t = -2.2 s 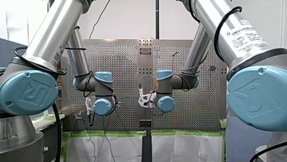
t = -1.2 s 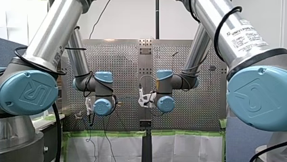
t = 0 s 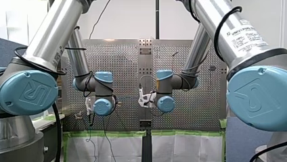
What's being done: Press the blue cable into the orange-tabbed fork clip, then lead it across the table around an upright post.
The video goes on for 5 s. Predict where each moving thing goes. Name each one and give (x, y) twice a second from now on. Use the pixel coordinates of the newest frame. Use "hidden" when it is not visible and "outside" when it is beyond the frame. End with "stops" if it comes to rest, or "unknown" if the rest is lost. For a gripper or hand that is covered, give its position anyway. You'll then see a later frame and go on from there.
blue cable: (104, 125) (104, 125) (104, 125) (104, 125) (104, 125) (104, 125) (102, 126) (98, 128) stops
robot's left gripper: (113, 99) (113, 99) (113, 99) (113, 99) (113, 99) (112, 99) (110, 104) (106, 109) (109, 105) (106, 97) (104, 103)
robot's right gripper: (154, 95) (154, 95) (154, 95) (154, 95) (154, 95) (154, 95) (152, 97) (155, 104) (155, 98) (152, 91) (150, 100)

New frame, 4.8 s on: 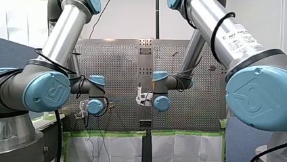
blue cable: (99, 125) (95, 127) (96, 128) (94, 129) (95, 129) (95, 128) (95, 130) (94, 128) (94, 128) (95, 126) (96, 125)
robot's left gripper: (105, 101) (102, 103) (103, 105) (101, 112) (101, 111) (101, 111) (100, 117) (100, 116) (100, 115) (101, 111) (102, 111)
robot's right gripper: (151, 96) (151, 106) (154, 115) (154, 112) (153, 110) (155, 111) (155, 112) (155, 112) (156, 112) (156, 111) (158, 111)

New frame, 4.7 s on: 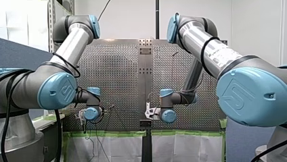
blue cable: (96, 125) (97, 125) (97, 125) (97, 124) (97, 123) (98, 124) (98, 124) (104, 124) stops
robot's left gripper: (102, 111) (102, 111) (103, 112) (103, 111) (103, 110) (101, 113) (101, 118) (101, 114) (105, 112) stops
robot's right gripper: (157, 111) (159, 112) (159, 112) (162, 110) (165, 109) stops

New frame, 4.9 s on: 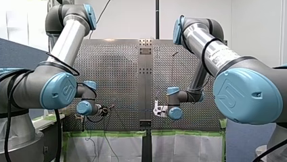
robot's left gripper: (106, 111) (107, 111) (111, 112) (117, 107) (121, 106) (116, 107) (117, 110) (119, 108) stops

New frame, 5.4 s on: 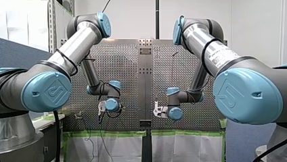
blue cable: (102, 123) (106, 120) (109, 116) (110, 113) (111, 110) (112, 107) (113, 104) (114, 101) (115, 99) (116, 97) (117, 96)
robot's left gripper: (119, 108) (122, 102) (128, 90) (130, 83) (129, 71) (131, 66) (132, 62) (134, 56) (137, 51) (138, 47) (142, 47)
robot's right gripper: (166, 110) (168, 106) (167, 92) (166, 80) (166, 74) (166, 61) (165, 53) (167, 47) (171, 45) (177, 41) (183, 40)

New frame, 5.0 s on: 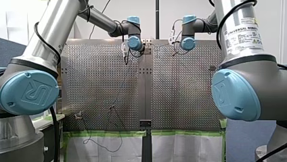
robot's left gripper: (142, 47) (146, 46) (148, 49) (149, 49) (151, 52) (151, 53) (151, 57) stops
robot's right gripper: (183, 40) (189, 41) (196, 41) stops

